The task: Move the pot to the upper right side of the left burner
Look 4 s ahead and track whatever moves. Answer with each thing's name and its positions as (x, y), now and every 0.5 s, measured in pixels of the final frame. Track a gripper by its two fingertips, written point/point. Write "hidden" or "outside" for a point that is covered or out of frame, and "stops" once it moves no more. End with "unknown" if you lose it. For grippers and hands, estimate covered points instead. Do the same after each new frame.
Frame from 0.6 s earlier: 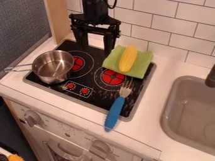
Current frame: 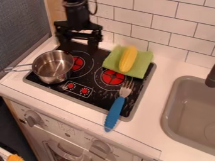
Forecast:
silver pot with handle: (52, 67) (54, 66) (55, 65) (57, 63) (79, 49) (95, 44) (86, 48) (85, 51) (88, 52)
black robot gripper: (67, 51)/(92, 54) (69, 56)/(88, 59) (71, 62)/(83, 64) (73, 67)/(79, 69) (94, 52)/(99, 53) (109, 50)/(113, 51) (101, 56)/(105, 57) (95, 51)/(106, 53) (90, 42)/(111, 45)

